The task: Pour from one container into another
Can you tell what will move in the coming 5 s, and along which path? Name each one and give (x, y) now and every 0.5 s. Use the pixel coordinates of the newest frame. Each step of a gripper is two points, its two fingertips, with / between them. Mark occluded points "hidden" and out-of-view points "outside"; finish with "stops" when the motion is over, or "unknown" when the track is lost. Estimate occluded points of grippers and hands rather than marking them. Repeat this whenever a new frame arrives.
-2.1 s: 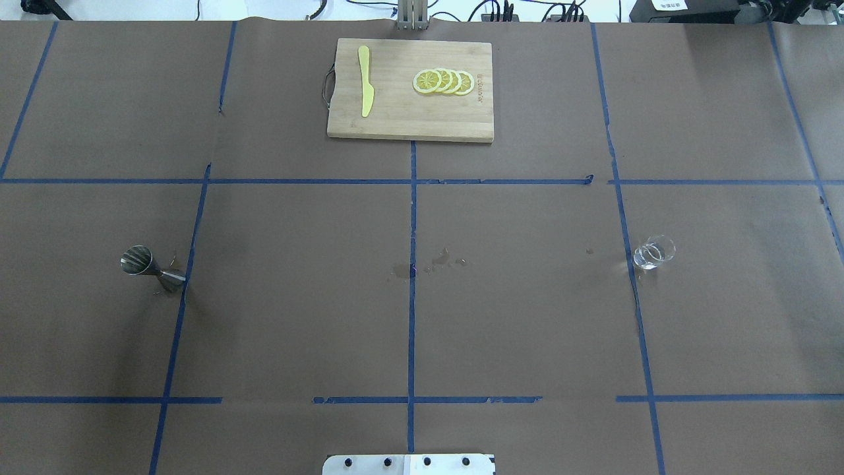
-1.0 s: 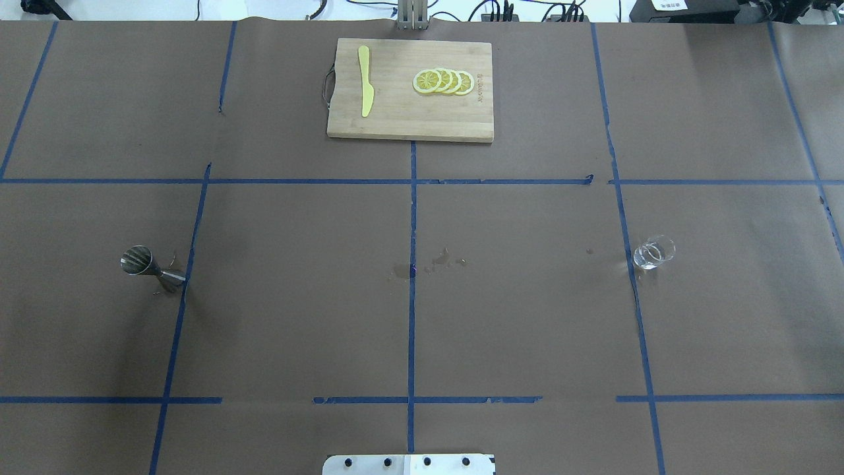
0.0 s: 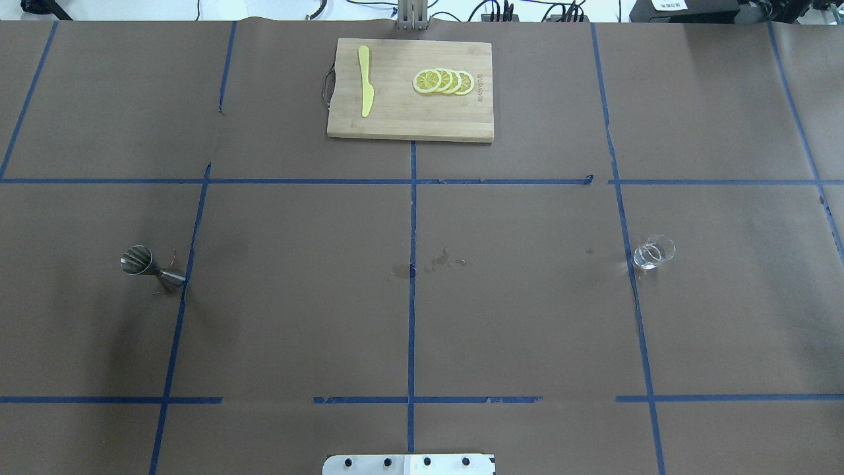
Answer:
robot's left gripper: outside outside outside outside/(13, 117) (42, 134)/(95, 147) (60, 162)/(119, 168) (75, 194)/(133, 194) (95, 224)/(151, 224) (104, 241)/(158, 241) (110, 243)/(164, 244) (122, 249)/(174, 249)

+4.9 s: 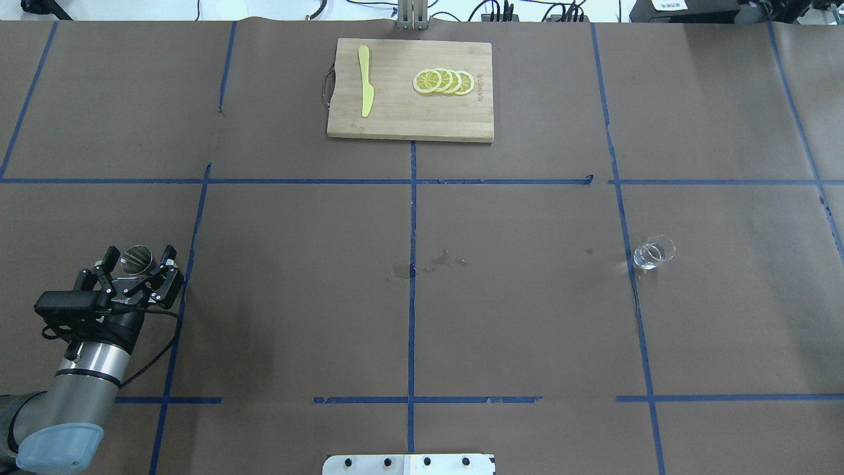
robot's left gripper: (119, 247)/(172, 247) (124, 252)/(175, 253) (131, 260)/(180, 261) (138, 267)/(181, 269) (149, 272)/(181, 273) (148, 272)/(182, 274) (148, 272)/(182, 274) (149, 272)/(183, 274) (147, 270)/(182, 271) (144, 265)/(179, 267) (143, 262)/(177, 263)

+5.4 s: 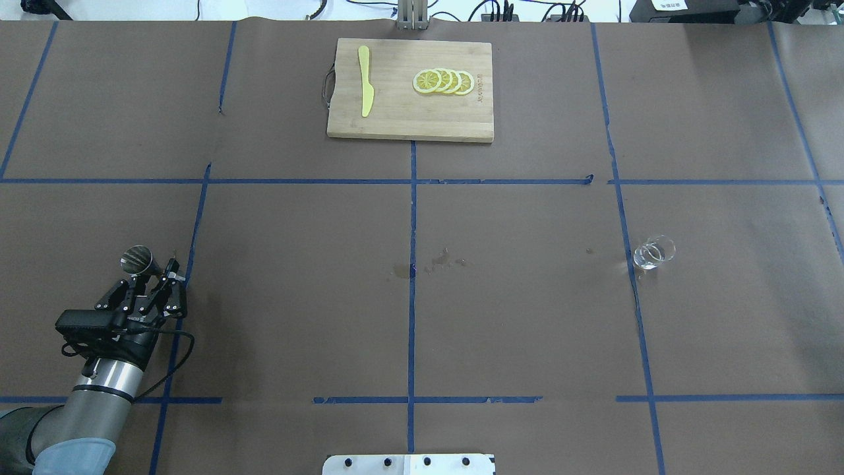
steel double-cone jigger: (153, 269) (152, 263) (152, 257) (155, 249) (197, 230) (256, 188) (318, 163) (381, 146) (415, 135) stops
robot's left gripper: (153, 260)/(178, 261) (161, 258)/(172, 258) (163, 252)/(174, 253) (162, 242)/(174, 246) (208, 221)/(219, 228) (262, 186)/(271, 196) (336, 164)/(340, 176) (404, 159)/(406, 172) (422, 137)/(425, 150) stops
robot's right gripper: outside outside outside outside outside outside outside outside outside (833, 161)/outside (724, 197)/(777, 215)

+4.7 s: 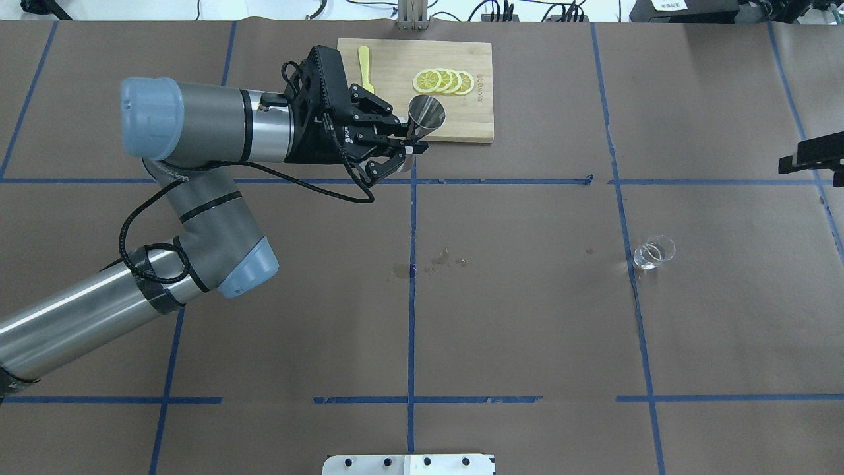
robot's right gripper: (780, 174)/(831, 187) (695, 214)/(750, 232) (660, 232)/(715, 245) (648, 240)/(701, 248) (644, 243)/(696, 250) (632, 244)/(683, 250) (634, 244)/(684, 250) (635, 246)/(685, 252) (629, 246)/(677, 252) (634, 242)/(668, 246) (638, 238)/(664, 242)

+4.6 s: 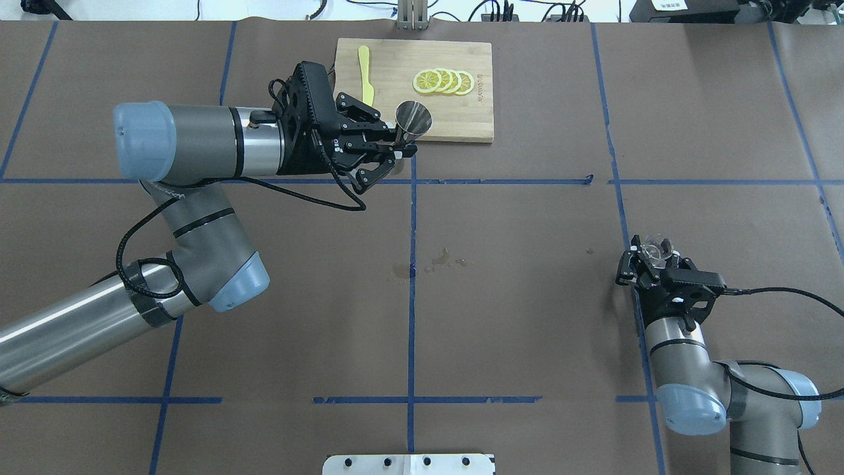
steel double-cone jigger: (406, 137) (405, 138) (403, 138) (400, 139) (397, 141) (395, 143) (395, 147) (397, 149) stops
small clear glass cup: (651, 252) (649, 247) (647, 241) (633, 227) (608, 203) (586, 178) (575, 148) (551, 127) (519, 112) (489, 99) (477, 106)
robot's left gripper: (413, 140)/(417, 153) (413, 140)/(417, 153) (411, 141)/(415, 154) (408, 142)/(412, 155) (401, 146)/(405, 159) (401, 147)/(404, 160) (401, 150)/(405, 163) (403, 153)/(406, 165) (403, 154)/(407, 167) (406, 157)/(410, 170) (408, 161)/(412, 173)
robot's right gripper: (636, 242)/(665, 245) (638, 237)/(664, 241) (633, 230)/(659, 233) (627, 220)/(654, 221) (596, 203)/(624, 201) (567, 174)/(595, 169) (560, 150)/(593, 137) (512, 116)/(546, 99) (487, 103)/(521, 83) (477, 102)/(509, 80) (459, 108)/(488, 84)

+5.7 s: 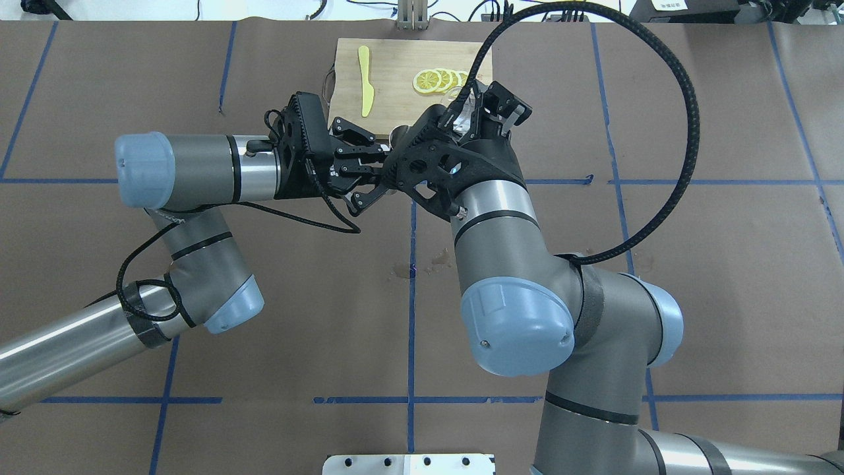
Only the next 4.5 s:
small clear glass cup: (460, 116) (450, 113) (439, 112) (432, 110) (428, 110) (427, 110) (427, 111) (427, 107) (430, 96) (440, 85)
robot's right gripper: (452, 113)/(477, 86) (445, 113)/(469, 84) (435, 110)/(457, 81) (438, 106)/(459, 77) (431, 102)/(450, 72) (431, 103)/(449, 73) (431, 105)/(448, 74) (431, 105)/(448, 74) (428, 101)/(447, 70) (426, 85)/(455, 54)

